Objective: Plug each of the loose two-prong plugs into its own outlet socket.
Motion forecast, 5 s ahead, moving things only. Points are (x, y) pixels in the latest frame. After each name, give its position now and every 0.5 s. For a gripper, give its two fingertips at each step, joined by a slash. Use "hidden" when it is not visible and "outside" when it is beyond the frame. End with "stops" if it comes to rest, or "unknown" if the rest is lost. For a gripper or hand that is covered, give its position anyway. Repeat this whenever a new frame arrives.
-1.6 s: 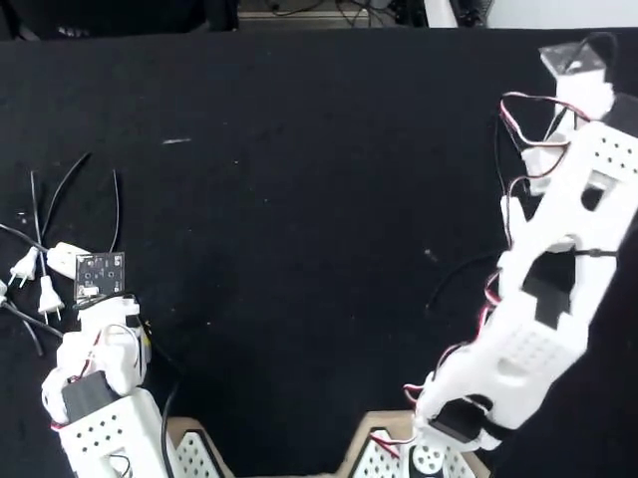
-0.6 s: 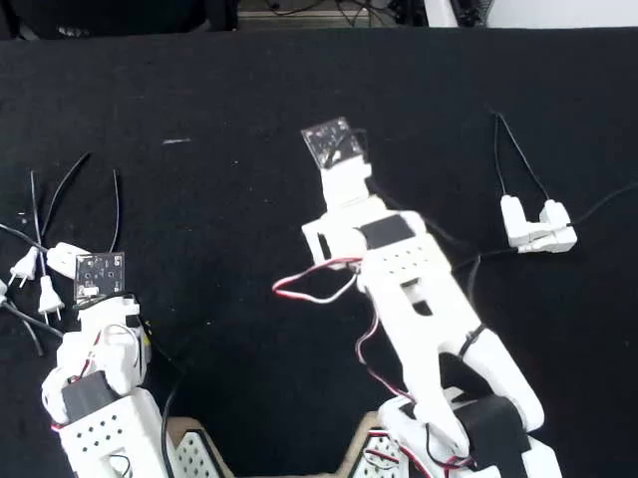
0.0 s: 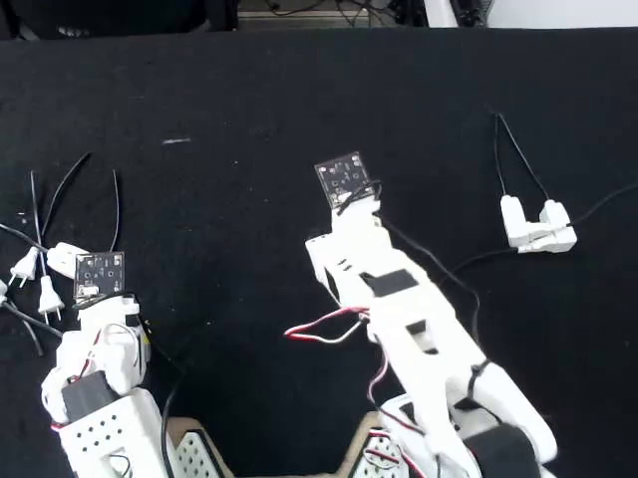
white outlet socket: (72, 261) hidden hidden hidden (72, 261) (74, 262) (77, 264) (87, 266) (126, 270) (165, 275) (212, 282)
left gripper: (143, 333)/(132, 336) (131, 318)/(117, 321) (118, 300)/(96, 305) (105, 277)/(66, 289) (106, 250)/(55, 283) (96, 251)/(59, 281) (87, 251)/(63, 279) (89, 252)/(74, 275) (136, 254)/(113, 267) (184, 256)/(152, 259) (234, 267)/(199, 261)
right gripper: (315, 251)/(354, 239) (315, 245)/(354, 233) (316, 241)/(355, 231) (317, 241)/(358, 232) (317, 241)/(358, 232) (317, 242)/(358, 233) (318, 242)/(358, 233) (319, 242)/(359, 234) (323, 239)/(363, 232) (327, 236)/(368, 230) (329, 235)/(370, 229)

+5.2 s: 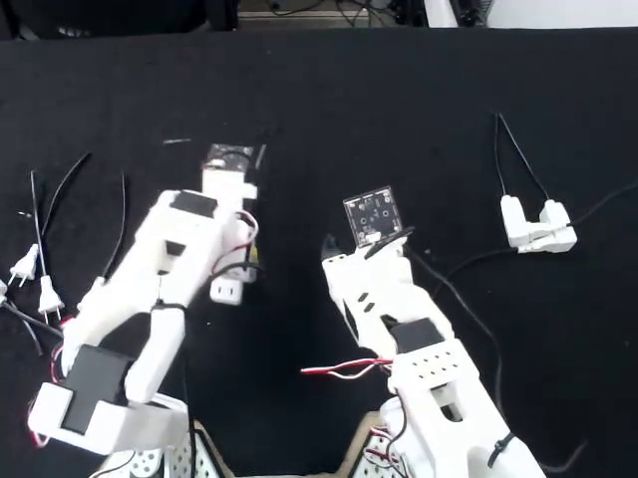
white outlet socket: (229, 279) (237, 298) (237, 298) (237, 298) (237, 298) (291, 301) (285, 302) stops
left gripper: (249, 267)/(215, 259) (260, 273)/(215, 265) (200, 234)/(169, 232) (166, 251)/(150, 251) (223, 285)/(208, 287) (279, 294)/(267, 297) (275, 239)/(251, 239) (260, 242)/(241, 244) (245, 245)/(231, 249) (243, 261)/(232, 266) (245, 279)/(235, 286)
right gripper: (329, 235)/(370, 229) (329, 235)/(370, 229) (329, 235)/(370, 229) (329, 235)/(370, 229) (329, 235)/(370, 229) (383, 217)/(428, 223) (384, 215)/(429, 223) (384, 215)/(429, 223) (384, 215)/(429, 223) (388, 214)/(433, 223) (394, 214)/(438, 223)

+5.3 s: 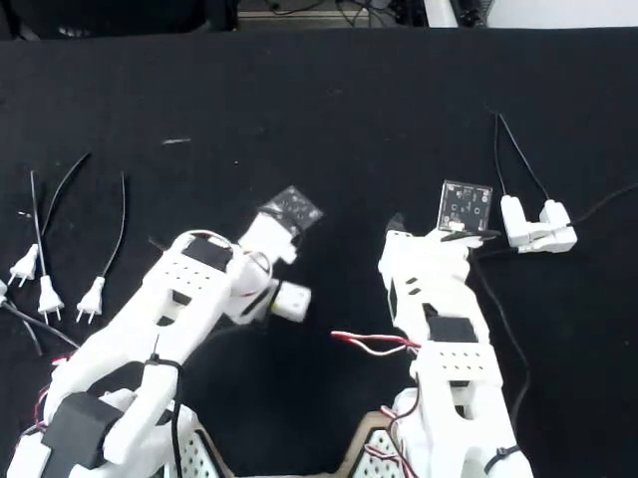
white outlet socket: (284, 299) (289, 276) stops
white two-prong plug: (50, 299) (50, 299) (50, 299) (50, 299) (50, 299) (50, 299) (50, 299) (52, 299) (57, 301) hidden (140, 244)
left gripper: (245, 290)/(237, 298) (279, 288)/(248, 281) (244, 267)/(205, 264) (191, 240)/(148, 246) (138, 214)/(92, 228) (113, 240)/(63, 257) (89, 266)/(35, 285) (74, 276)/(32, 291) (66, 275)/(46, 283) (51, 256)/(39, 262) (161, 210)/(147, 209)

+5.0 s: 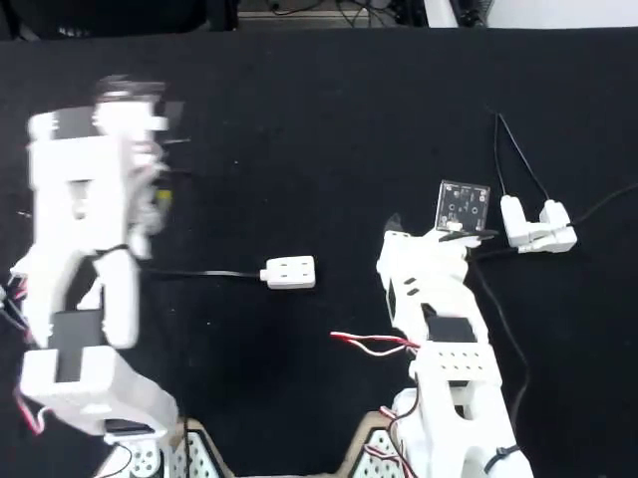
white outlet socket: (288, 273) (288, 273) (288, 273) (288, 273) (289, 274) (288, 274) (277, 277) (270, 282) stops
white two-prong plug: (140, 244) (277, 238) (328, 244) stops
left gripper: (161, 210)/(147, 209) (313, 221)/(301, 212) (366, 225)/(331, 207) (307, 245)/(271, 240) (313, 262)/(277, 255) (321, 263)/(285, 257) (304, 258)/(269, 257) (270, 275)/(244, 277) (223, 310)/(211, 317) (218, 311)/(208, 320) (212, 306)/(202, 314)
right gripper: (396, 213)/(440, 223) (423, 214)/(465, 227) (421, 214)/(463, 227) (412, 213)/(454, 225) stops

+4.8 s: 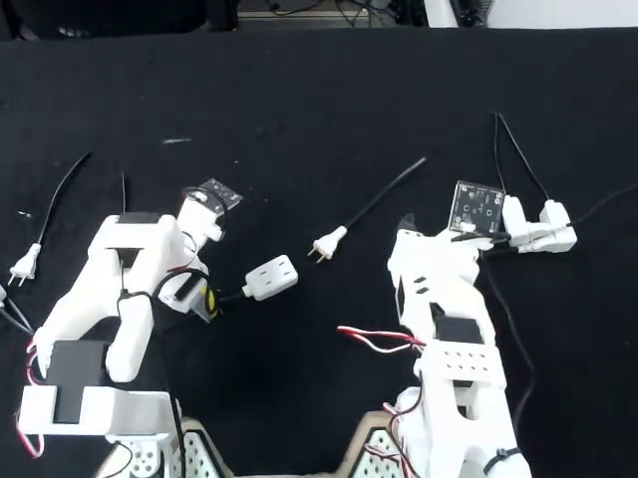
white two-prong plug: (328, 244) (328, 244) (328, 244) (328, 244) (328, 244) (328, 244) (328, 244) (328, 244) (328, 246) (359, 277) hidden
left gripper: (218, 311)/(208, 320) (202, 298)/(193, 306) (186, 285)/(177, 293) (183, 275)/(171, 283) (199, 269)/(179, 279) (206, 271)/(193, 281) (207, 273)/(202, 284) stops
right gripper: (410, 213)/(453, 224) (410, 213)/(453, 224) (410, 213)/(453, 224) (399, 214)/(442, 223) (371, 217)/(415, 222) (344, 218)/(387, 223) (326, 221)/(366, 227) (323, 218)/(360, 230) (333, 218)/(354, 228) (352, 244)/(366, 245) (357, 265)/(371, 262)

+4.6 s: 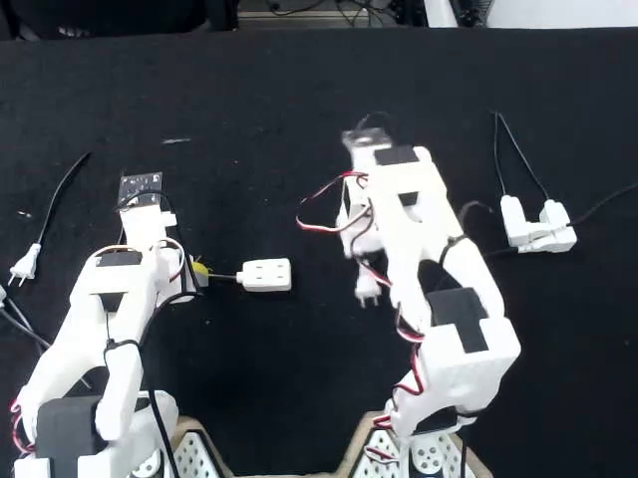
white two-prong plug: (367, 285) hidden hidden hidden hidden (376, 313) (371, 314) (367, 315) (359, 317) hidden hidden
right gripper: (356, 250)/(370, 249) (357, 269)/(372, 265) (359, 287)/(374, 281) (360, 306)/(376, 297) (358, 301)/(374, 292) (359, 293)/(375, 287) (364, 296)/(379, 290) (373, 304)/(382, 288) (367, 318)/(368, 296) (372, 317)/(364, 295) (375, 315)/(359, 293)

